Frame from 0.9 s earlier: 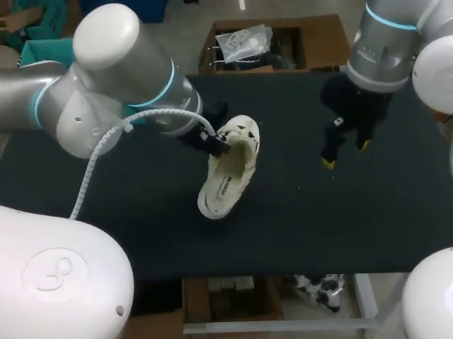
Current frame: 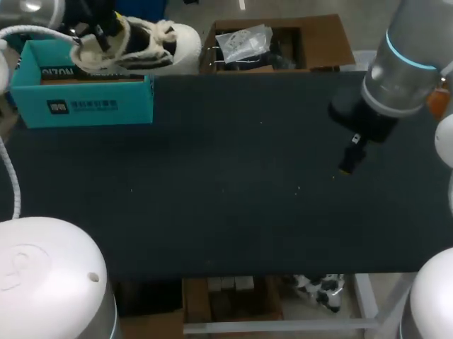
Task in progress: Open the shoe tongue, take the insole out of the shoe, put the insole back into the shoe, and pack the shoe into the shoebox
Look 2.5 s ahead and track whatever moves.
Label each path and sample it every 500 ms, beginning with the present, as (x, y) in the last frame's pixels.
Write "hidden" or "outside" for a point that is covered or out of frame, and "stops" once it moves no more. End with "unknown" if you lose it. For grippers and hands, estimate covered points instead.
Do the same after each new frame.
black and white sneaker: (136, 48) (72, 30) (68, 42) (74, 55) (79, 67) (85, 79)
robot's left gripper: (121, 22) (53, 4) (49, 19) (64, 38) (72, 55) (76, 60)
robot's right gripper: (356, 151) (348, 148) (341, 137) (353, 140) (358, 142) (359, 143)

